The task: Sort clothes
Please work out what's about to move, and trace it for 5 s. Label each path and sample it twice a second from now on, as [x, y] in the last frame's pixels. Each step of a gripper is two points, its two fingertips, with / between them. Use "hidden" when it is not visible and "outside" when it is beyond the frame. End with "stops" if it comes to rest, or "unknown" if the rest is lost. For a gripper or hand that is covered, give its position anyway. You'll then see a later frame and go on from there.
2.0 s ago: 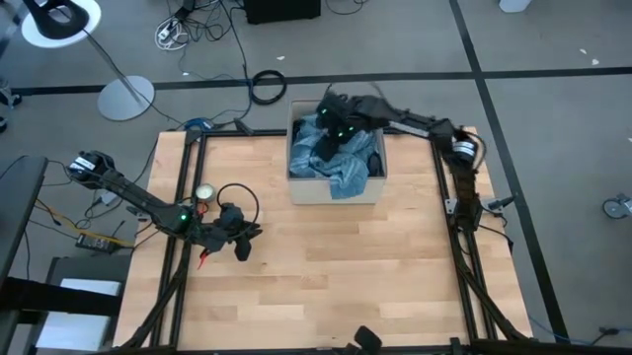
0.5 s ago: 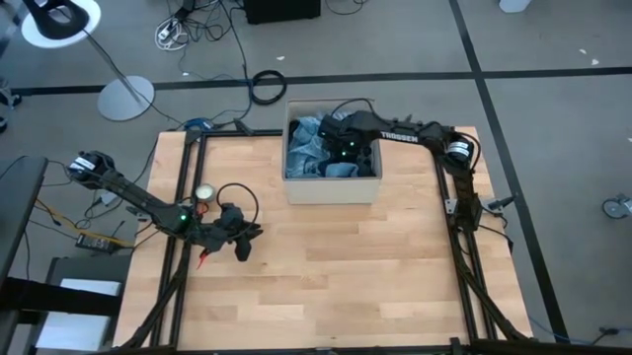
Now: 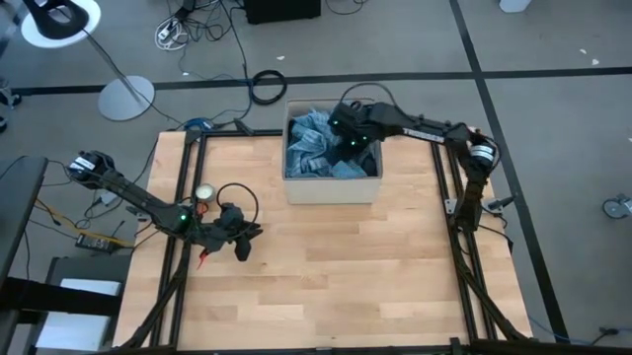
robot's left gripper: [260, 226]/[263, 231] [260, 226]/[263, 231] [260, 226]/[262, 230] [259, 225]/[262, 229] [259, 224]/[262, 229] [260, 224]/[262, 229] [260, 224]/[262, 229] [260, 224]/[262, 229] [260, 222]/[262, 227] [269, 208]/[271, 214] [263, 196]/[264, 203]
robot's right gripper: [340, 159]/[346, 155] [340, 134]/[346, 129] [325, 166]/[329, 161] [321, 170]/[325, 165] [335, 173]/[340, 166] [327, 155]/[332, 150] [330, 165]/[335, 160] [330, 144]/[335, 139] [362, 143]/[366, 137] [386, 176]/[389, 169] [385, 188]/[387, 181]

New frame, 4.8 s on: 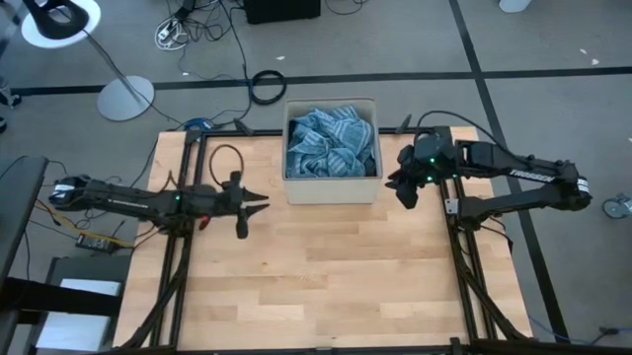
robot's left gripper: [269, 199]/[270, 205] [256, 198]/[257, 204] [247, 201]/[246, 208] [248, 206]/[247, 212] stops
robot's right gripper: [385, 186]/[388, 179] [391, 189]/[392, 181] [397, 193]/[397, 186] [392, 199]/[393, 191] [393, 200]/[394, 191] [386, 206]/[386, 199] [383, 216]/[383, 209] [386, 223]/[385, 215] stops

